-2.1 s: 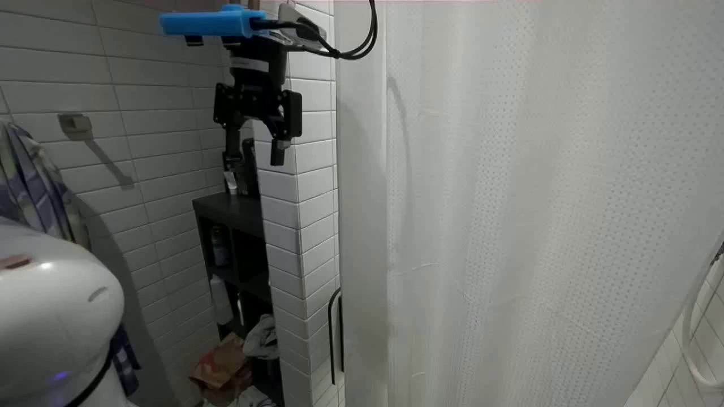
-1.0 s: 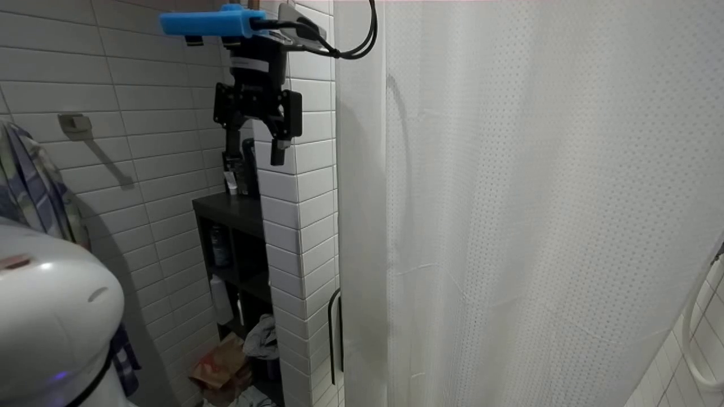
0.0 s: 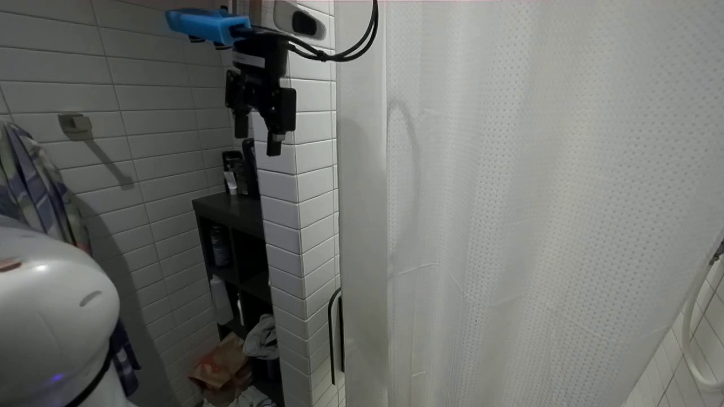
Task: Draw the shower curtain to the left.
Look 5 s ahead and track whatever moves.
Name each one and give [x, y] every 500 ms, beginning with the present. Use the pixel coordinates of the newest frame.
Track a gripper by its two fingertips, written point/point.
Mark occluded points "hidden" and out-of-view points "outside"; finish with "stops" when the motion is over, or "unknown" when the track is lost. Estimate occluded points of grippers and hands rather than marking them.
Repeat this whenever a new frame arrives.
gripper: [273, 153]/[243, 137] [300, 144]/[282, 126] [329, 128]/[318, 108] [344, 123]/[344, 97] [338, 121]/[343, 92] [324, 124]/[327, 96] [325, 124]/[327, 95] [325, 124]/[327, 95] [325, 124]/[327, 95] [325, 124]/[327, 95] [336, 117]/[341, 85]

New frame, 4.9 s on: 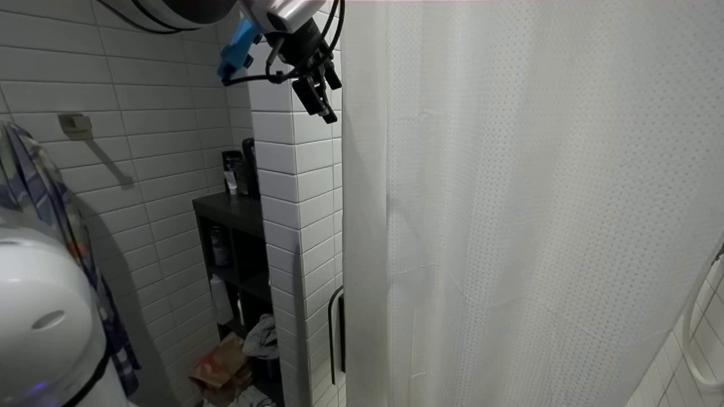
gripper: [332, 120]/[335, 89] [352, 103]/[360, 65] [384, 84]/[397, 37] [445, 63]/[471, 10] [509, 52]/outside [551, 36]/outside [549, 38]/outside [571, 51]/[655, 14] [594, 35]/[688, 1] [602, 20]/outside [607, 13]/outside

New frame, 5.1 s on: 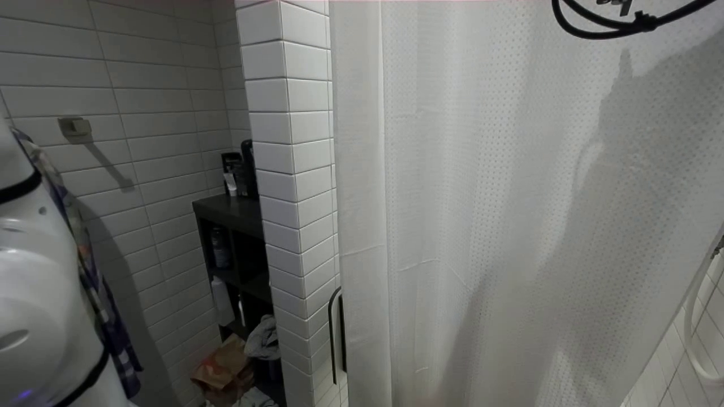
white shower curtain: [520, 197] [523, 197] [520, 197] [523, 197] [521, 197] [519, 196] [518, 195] [503, 194] [486, 193] [469, 194] [424, 200]
gripper: [610, 12]/outside [646, 12]/outside [674, 16]/outside [670, 12]/outside [675, 21]/outside [704, 31]/outside [722, 27]/[723, 27] [666, 29]/[668, 29] [631, 35]/[633, 34] [599, 39]/[600, 38] [485, 39]/[486, 38]

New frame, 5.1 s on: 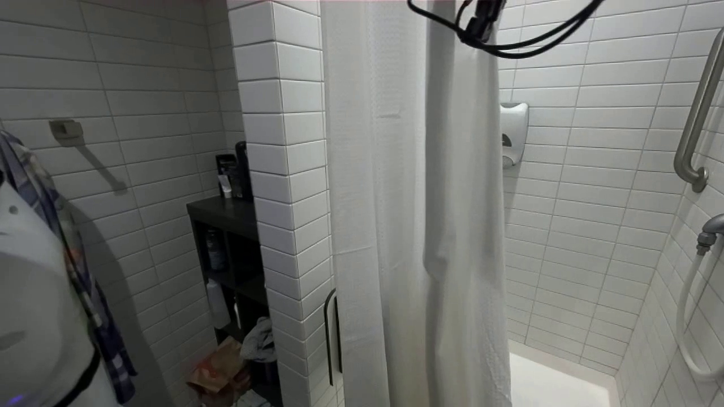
white shower curtain: [417, 201] [377, 215] [337, 219] [320, 220] [316, 218] [320, 215] [321, 210] [320, 204] [332, 201] stops
gripper: [471, 40]/[472, 39] [378, 44]/[379, 43] [327, 49]/[327, 48] [327, 55]/[328, 48] [327, 58]/[328, 47] [334, 70]/[336, 44] [324, 81]/[327, 46] [311, 104]/[317, 73] [285, 121]/[303, 95] [258, 148]/[274, 128] [274, 147]/[270, 133]

